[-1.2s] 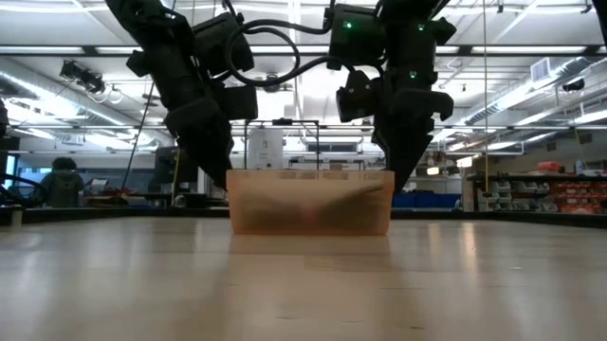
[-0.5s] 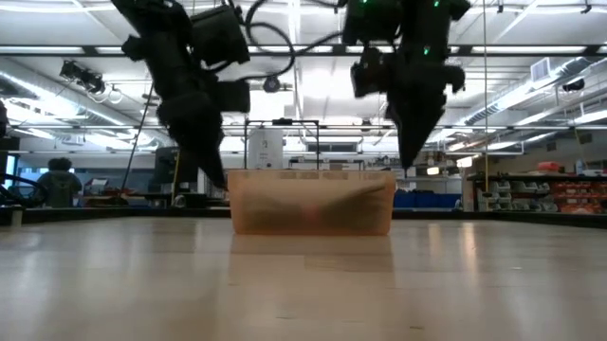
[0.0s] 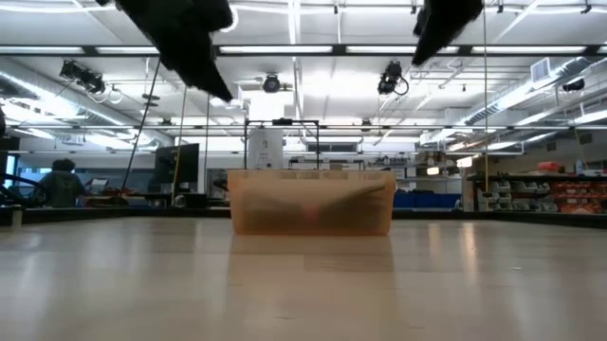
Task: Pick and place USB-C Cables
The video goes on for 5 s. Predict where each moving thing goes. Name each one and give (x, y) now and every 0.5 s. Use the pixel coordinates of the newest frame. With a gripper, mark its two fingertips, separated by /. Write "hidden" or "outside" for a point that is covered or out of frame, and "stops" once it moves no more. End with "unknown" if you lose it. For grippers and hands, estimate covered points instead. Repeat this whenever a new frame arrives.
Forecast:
robot's left gripper: (231, 103)/(231, 103) (216, 57)/(216, 57) (187, 50)/(187, 50) (178, 69)/(178, 68) (181, 71)/(181, 71) (178, 74)/(178, 74) (167, 81)/(167, 81) (165, 88)/(165, 88) (165, 113)/(165, 113) stops
robot's right gripper: (416, 73)/(415, 73) (435, 14)/(435, 14) (470, 16)/(470, 17) (476, 48)/(476, 48) (463, 79)/(463, 79) (464, 75)/(464, 75) (468, 98)/(468, 98) (473, 103)/(473, 103) stops

